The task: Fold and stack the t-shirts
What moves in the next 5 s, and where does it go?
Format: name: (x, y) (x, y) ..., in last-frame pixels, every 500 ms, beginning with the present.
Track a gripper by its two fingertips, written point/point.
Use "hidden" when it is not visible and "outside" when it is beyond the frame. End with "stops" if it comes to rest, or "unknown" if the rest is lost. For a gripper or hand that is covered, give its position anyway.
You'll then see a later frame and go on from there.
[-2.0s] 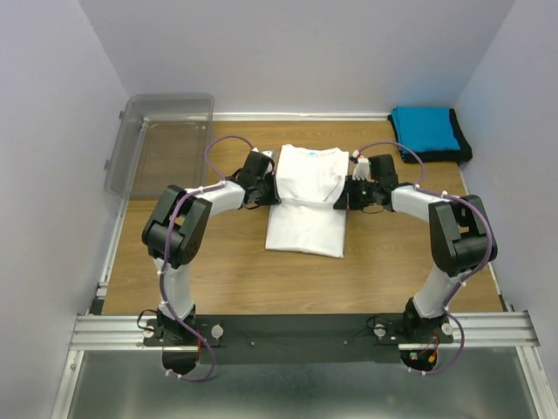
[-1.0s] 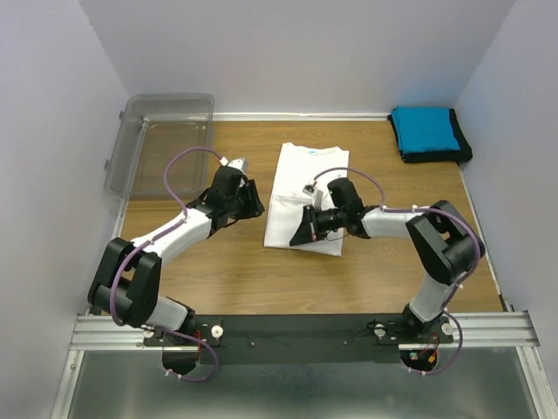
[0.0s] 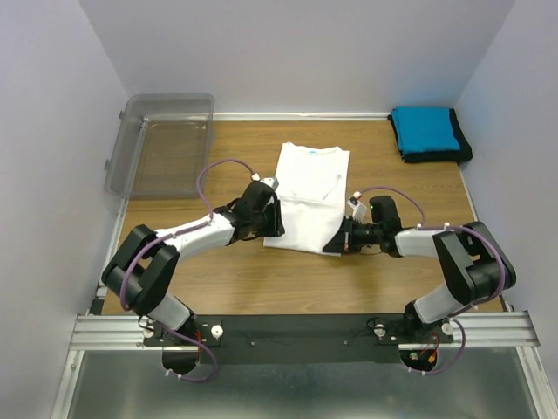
white t-shirt: (307, 200) (310, 201) (310, 201) (310, 201) (310, 200) (311, 199) (312, 202) (309, 215) (307, 228) (304, 235) (302, 222)
robot's left gripper: (276, 230)/(283, 231) (273, 238)/(280, 237) (260, 246)/(279, 245) (263, 247)/(281, 246) (265, 245)/(277, 245) (277, 242)/(277, 242) (283, 249)/(283, 249) (283, 250)/(283, 250) (281, 257)/(281, 257) (285, 288)/(285, 288) (280, 253)/(280, 253)
robot's right gripper: (323, 249)/(323, 249) (338, 254)/(338, 254) (349, 234)/(365, 238) (351, 245)/(368, 249) (345, 251)/(364, 253) (341, 247)/(360, 248) (339, 250)/(353, 251) (338, 252)/(348, 252) (342, 256)/(342, 256) (354, 261)/(354, 261) (343, 219)/(343, 219)

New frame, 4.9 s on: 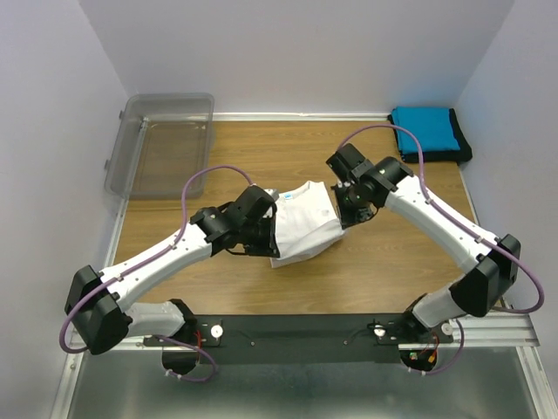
white t-shirt: (302, 223) (303, 216) (302, 214) (301, 212) (300, 209) (301, 206) (301, 204) (302, 203) (302, 203) (320, 221) (342, 232)
robot's left gripper: (279, 255)/(279, 255) (281, 239)/(281, 239) (274, 220)/(274, 220) (267, 215)/(267, 215) (267, 209)/(267, 209) (268, 203)/(268, 203) (258, 200)/(274, 197) (261, 157)/(275, 156) (271, 181)/(272, 181) (282, 221)/(282, 220) (329, 257)/(331, 256)
robot's right gripper: (345, 226)/(345, 226) (341, 201)/(341, 201) (333, 187)/(333, 187) (321, 184)/(321, 184) (323, 191)/(323, 191) (326, 190)/(326, 190) (327, 187)/(336, 186) (328, 179)/(344, 178) (326, 207)/(342, 206) (331, 211)/(347, 211) (338, 219)/(354, 219)

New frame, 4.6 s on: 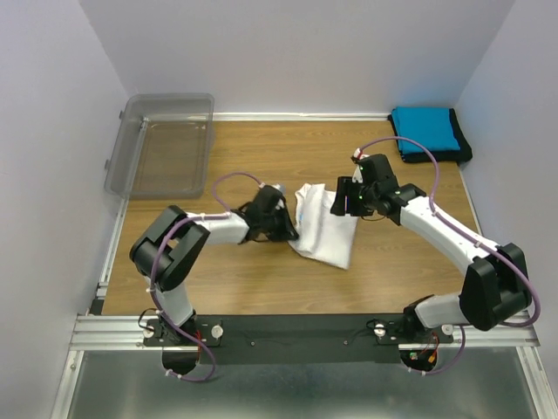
white t-shirt: (324, 225) (346, 234) (347, 234) (348, 234) (348, 234) (348, 234) (347, 235) (346, 235) (345, 235) (342, 232) (339, 228)
robot's left gripper: (298, 237)/(298, 237) (326, 253)/(329, 252) (318, 244)/(322, 242) (320, 245)/(321, 244) (323, 245)/(323, 245) (324, 246)/(324, 246) (315, 246)/(319, 245) (287, 237)/(293, 234) (307, 210)/(313, 208) (320, 216)/(320, 216) (305, 214)/(305, 214)
robot's right gripper: (331, 211)/(347, 211) (340, 223)/(356, 223) (338, 239)/(355, 239) (337, 245)/(352, 245) (339, 237)/(339, 237) (335, 240)/(335, 240) (328, 239)/(335, 240) (322, 249)/(331, 251) (317, 252)/(327, 254) (330, 255)/(332, 256) (333, 277)/(335, 277)

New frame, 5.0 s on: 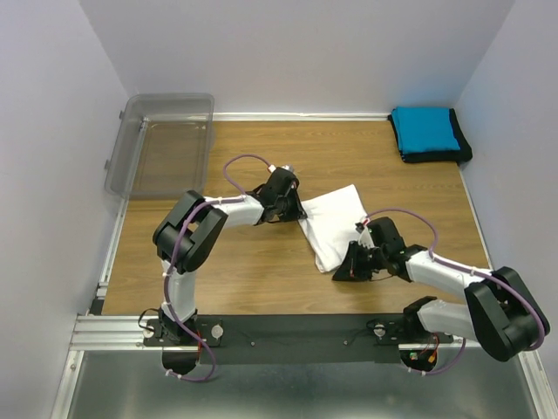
white t-shirt: (339, 228) (340, 224) (329, 221) (329, 221) (329, 221) (328, 221) (325, 223) (318, 227) (314, 229) (314, 229) (312, 224)
robot's left gripper: (305, 215)/(305, 215) (305, 209)/(307, 209) (291, 202)/(308, 200) (292, 250)/(301, 250) (298, 254)/(306, 253) (306, 253)/(309, 253) (302, 258)/(302, 258) (289, 258)/(296, 257) (290, 246)/(295, 246) (286, 256)/(286, 256) (277, 246)/(277, 246)
robot's right gripper: (334, 277)/(335, 277) (321, 241)/(323, 242) (319, 227)/(324, 228) (340, 224)/(346, 226) (344, 227)/(350, 229) (348, 234)/(355, 235) (353, 241)/(360, 243) (350, 241)/(356, 243) (337, 240)/(343, 241) (335, 257)/(340, 258) (335, 255)/(339, 257)

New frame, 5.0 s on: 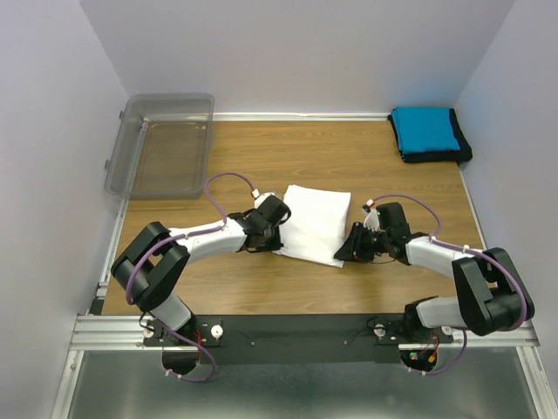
white t-shirt: (312, 224) (311, 224) (311, 224) (306, 219) (298, 212) (298, 212) (298, 212) (298, 212) (296, 213) (290, 214) (292, 221)
robot's left gripper: (277, 246)/(277, 246) (253, 236)/(265, 234) (284, 229)/(287, 228) (269, 214)/(271, 214) (256, 184)/(274, 184) (242, 197)/(261, 196) (290, 206)/(310, 214) (339, 218)/(353, 229) (333, 219)/(342, 227) (325, 232)/(325, 232) (325, 233)/(325, 233)
robot's right gripper: (335, 255)/(339, 257) (335, 239)/(341, 241) (335, 189)/(340, 192) (342, 214)/(347, 217) (327, 209)/(332, 212) (298, 226)/(302, 230) (354, 180)/(366, 187) (384, 210)/(403, 225) (383, 223)/(403, 238) (367, 224)/(383, 239) (340, 212)/(346, 231)

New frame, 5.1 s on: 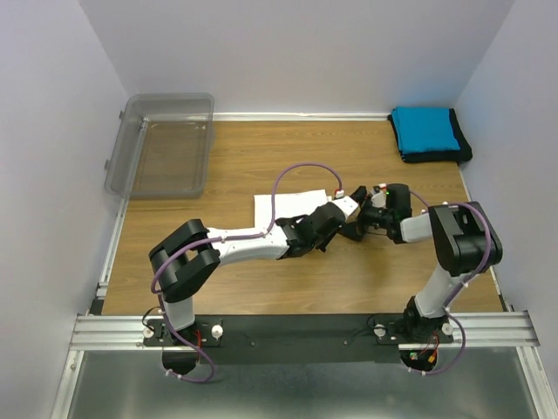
white t-shirt: (293, 223) (293, 225) (307, 215) (347, 173) (376, 145) (393, 134) (411, 128) (418, 127) (424, 127) (427, 127) (429, 127)
robot's left gripper: (325, 234)/(325, 234) (330, 233)/(330, 233) (322, 217)/(339, 227) (225, 211)/(248, 208) (219, 226)/(242, 223) (218, 228)/(241, 226) (219, 228)/(242, 227) (221, 228)/(244, 226) (224, 227)/(246, 226) stops
robot's right gripper: (327, 210)/(334, 229) (308, 216)/(312, 220) (321, 207)/(321, 207) (366, 153)/(366, 153) (387, 119)/(387, 119) (401, 100)/(401, 100) (424, 100)/(424, 100) (436, 106)/(436, 106) (439, 107)/(447, 101) (441, 110)/(459, 96) (449, 111)/(473, 102)

